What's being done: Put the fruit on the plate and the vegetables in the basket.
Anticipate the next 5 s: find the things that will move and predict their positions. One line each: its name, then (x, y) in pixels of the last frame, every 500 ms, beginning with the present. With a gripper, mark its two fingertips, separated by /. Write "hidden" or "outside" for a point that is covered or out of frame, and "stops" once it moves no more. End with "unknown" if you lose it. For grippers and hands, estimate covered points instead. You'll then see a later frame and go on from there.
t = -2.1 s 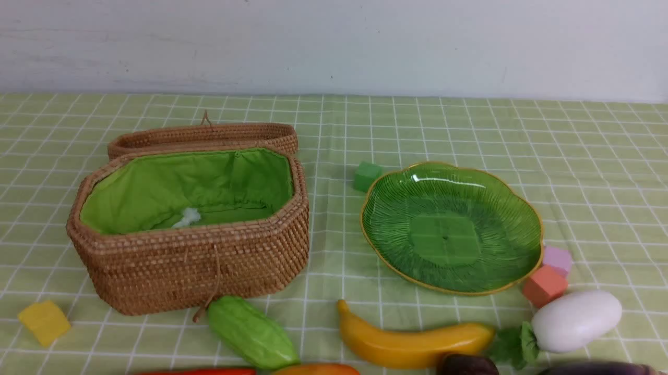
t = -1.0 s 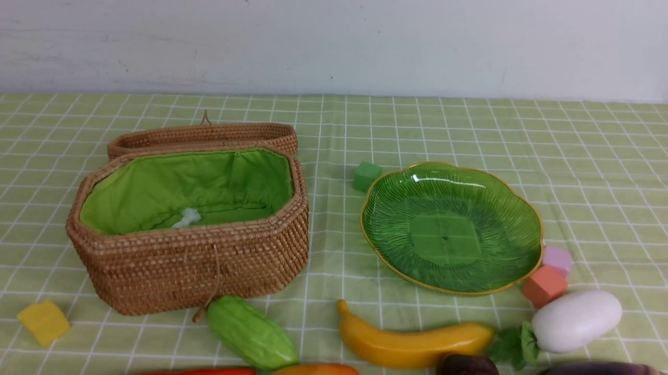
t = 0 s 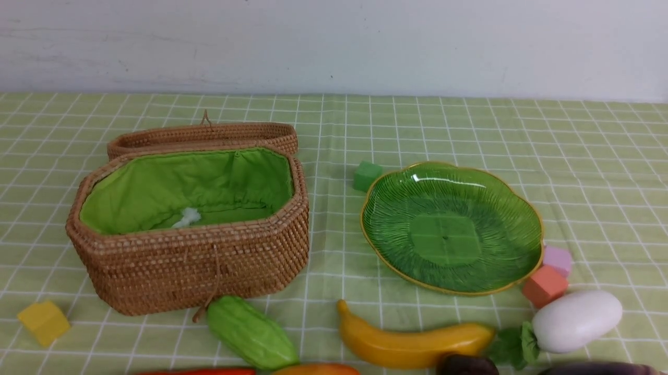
dark purple mangosteen: (468, 374) (468, 374) (468, 374) (468, 374) (468, 374) (468, 374) hidden hidden (443, 216) (459, 253) (457, 257)
robot's right gripper: outside outside outside (525, 370)/(565, 351) (471, 374)/(531, 371) outside outside/(484, 374) (441, 364)/(492, 356) (417, 209)/(464, 205) (429, 237)/(483, 238) (403, 260)/(434, 230)

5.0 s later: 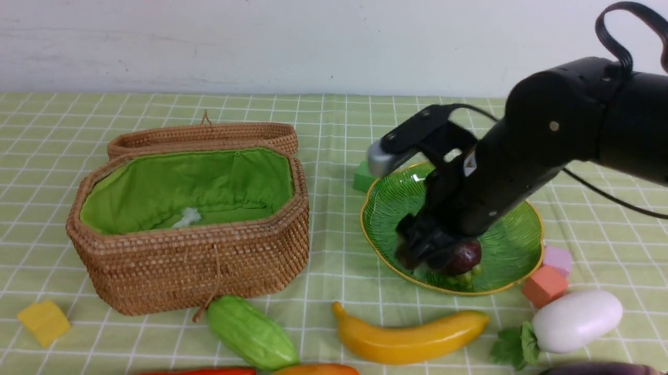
orange mango: (317, 374) (317, 374) (311, 374) (311, 374) hidden hidden hidden hidden (376, 197) (457, 199) (457, 213)
robot's right gripper: (403, 260)/(434, 230) outside/(311, 363) outside/(294, 371) outside/(303, 374) (298, 366)/(298, 365) (290, 368)/(288, 348) outside outside (369, 235)/(386, 187) (432, 213)/(470, 204) (439, 206)/(482, 199)

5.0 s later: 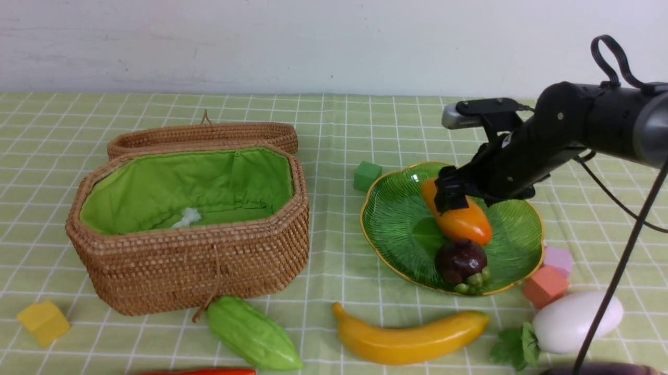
orange mango: (457, 213) (445, 210) (449, 211) (449, 211) (448, 211) (443, 211) (440, 210) (440, 212) (443, 209) (448, 199) (445, 202)
yellow banana: (409, 340) (409, 340) (409, 340) (422, 320) (432, 304) (432, 304) (432, 305) (432, 307) (432, 308) (430, 308) (428, 314)
robot's right gripper: (439, 206)/(482, 199) (434, 254)/(449, 222) (378, 367)/(372, 329) outside/(370, 345) (389, 295)/(399, 257) (417, 336)/(422, 287) (407, 332)/(413, 286) (404, 337)/(411, 292) (404, 332)/(413, 286) (396, 342)/(405, 297) (404, 340)/(415, 298)

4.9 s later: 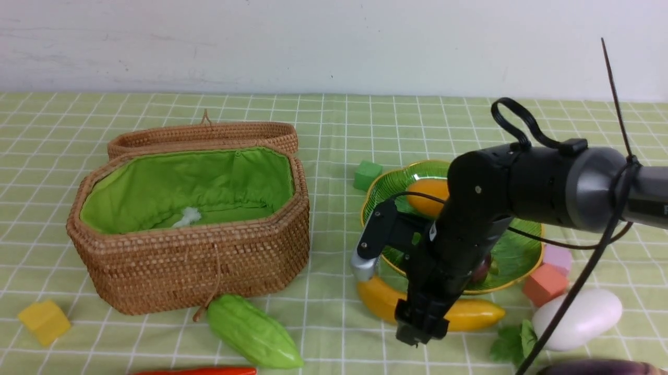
orange mango: (446, 200) (440, 211) (452, 208) (444, 211) (439, 207) (434, 196) (433, 196) (442, 203) stops
yellow banana: (427, 307) (430, 339) (417, 177) (456, 205) (457, 226) (437, 235) stops
purple eggplant: (600, 373) (600, 373) (600, 373) (600, 373) (600, 373) (600, 373) (600, 373) hidden hidden (519, 128) (237, 100)
robot's right gripper: (405, 338)/(416, 295) (415, 361)/(418, 338) (399, 194)/(411, 175) (444, 199)/(463, 192) (442, 200)/(477, 189) (551, 216)/(588, 198) (578, 361)/outside (599, 371)/outside (586, 369)/outside (509, 77)/(541, 83) (183, 109)/(214, 86)

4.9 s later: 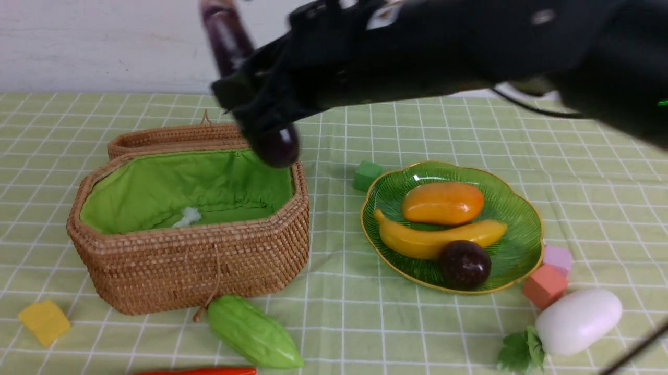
purple eggplant: (250, 83) (181, 165) (167, 237) hidden hidden hidden hidden hidden hidden hidden hidden
white radish with green leaves: (566, 328) (566, 328) (566, 328) (566, 328) (567, 328) (572, 330) (588, 340) (569, 148) (269, 96) (216, 132) (192, 204)
robot's right gripper: (226, 90)/(256, 65) (157, 175)/(186, 154) (348, 131)/(388, 114) (559, 178)/(600, 195) (558, 275)/(604, 310) (570, 298)/(614, 333) (572, 313)/(618, 342) (558, 103)/(603, 124) (219, 79)/(265, 55) (201, 156)/(237, 127) (210, 149)/(255, 115)

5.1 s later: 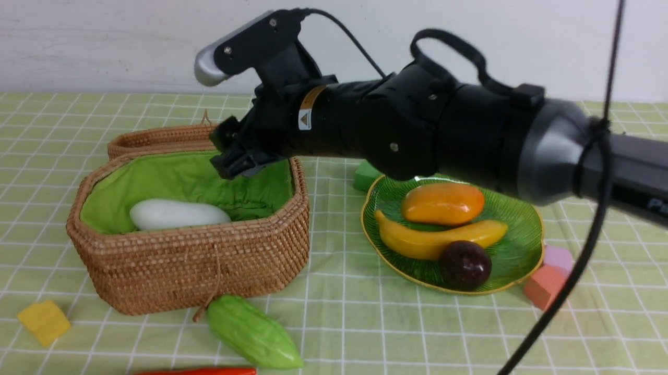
robot's right gripper: (219, 135)/(259, 105) (286, 91)/(300, 80) (431, 112)/(431, 112) (666, 163)/(666, 163) (644, 244)/(644, 244) (643, 243)/(643, 243) (645, 242)/(645, 242) outside outside stops

